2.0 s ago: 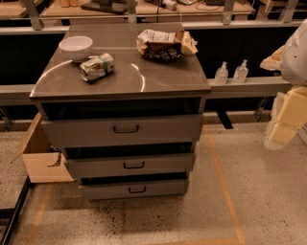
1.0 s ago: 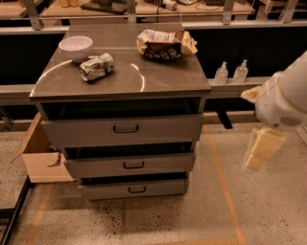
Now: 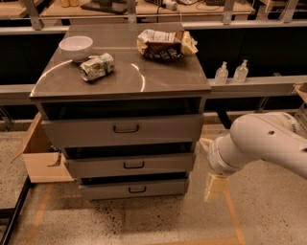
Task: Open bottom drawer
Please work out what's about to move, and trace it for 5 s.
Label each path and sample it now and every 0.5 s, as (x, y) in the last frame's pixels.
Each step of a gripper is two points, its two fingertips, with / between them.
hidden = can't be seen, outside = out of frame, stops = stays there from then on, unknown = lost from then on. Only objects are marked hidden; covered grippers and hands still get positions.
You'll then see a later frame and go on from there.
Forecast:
robot gripper with yellow fingers: (200, 140)/(208, 200) (201, 143)/(207, 202) (202, 162)/(204, 217) (201, 178)/(198, 228) (198, 176)/(191, 221) (191, 173)/(186, 216) (191, 174)/(185, 216) (184, 180)/(177, 220) (177, 181)/(171, 220) (173, 176)/(169, 214) (171, 174)/(169, 211)

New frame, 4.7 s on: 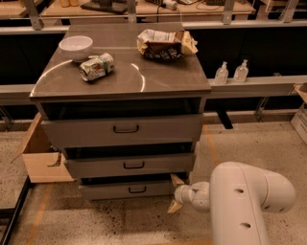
gray drawer with black handle: (134, 188) (134, 188) (134, 188) (134, 188) (134, 188) (134, 190) (134, 194) stops
robot gripper with yellow fingers: (172, 175)/(169, 212) (171, 174)/(169, 210) (171, 174)/(168, 208) (170, 173)/(168, 205) (169, 176)/(167, 198) (168, 182)/(167, 194) (169, 191)/(168, 200) (167, 192)/(166, 204) (165, 186)/(164, 205) (170, 183)/(168, 211) (171, 186)/(169, 201)

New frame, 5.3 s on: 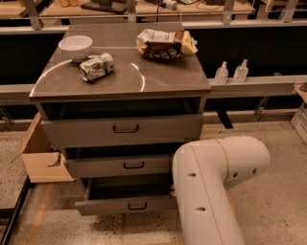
robot gripper with yellow fingers: (171, 187)/(170, 193) (170, 185)/(170, 189) (169, 183)/(169, 186) (166, 182)/(166, 185) (164, 183)/(164, 186) (163, 185)/(163, 188) (163, 190)/(163, 193) (162, 200)/(162, 203) (162, 205)/(162, 208) (164, 203)/(164, 205) (165, 202)/(165, 204)

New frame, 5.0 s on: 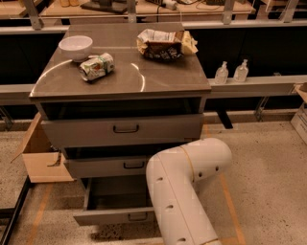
gray drawer with black handle: (134, 201) (134, 201) (134, 201) (134, 201) (134, 202) (134, 205) (134, 208) (134, 212) stops
robot gripper with yellow fingers: (165, 202)/(165, 204) (163, 203)/(163, 205) (162, 204)/(163, 206) (162, 206)/(163, 208) (162, 208)/(163, 210) (161, 215)/(163, 217) (162, 221)/(163, 222) (163, 227)/(165, 229) (165, 228)/(166, 230) (166, 226)/(168, 228) (166, 222)/(168, 223)

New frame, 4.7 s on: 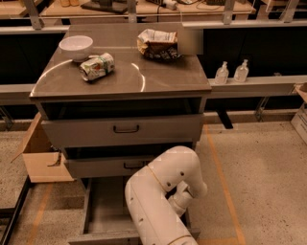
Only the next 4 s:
robot gripper with yellow fingers: (166, 225)/(168, 226) (166, 221)/(168, 222) (165, 221)/(166, 222) (164, 223)/(165, 225) (163, 227)/(165, 228) (163, 233)/(165, 234) (164, 236)/(165, 237) (166, 234)/(167, 236) (172, 226)/(173, 227)

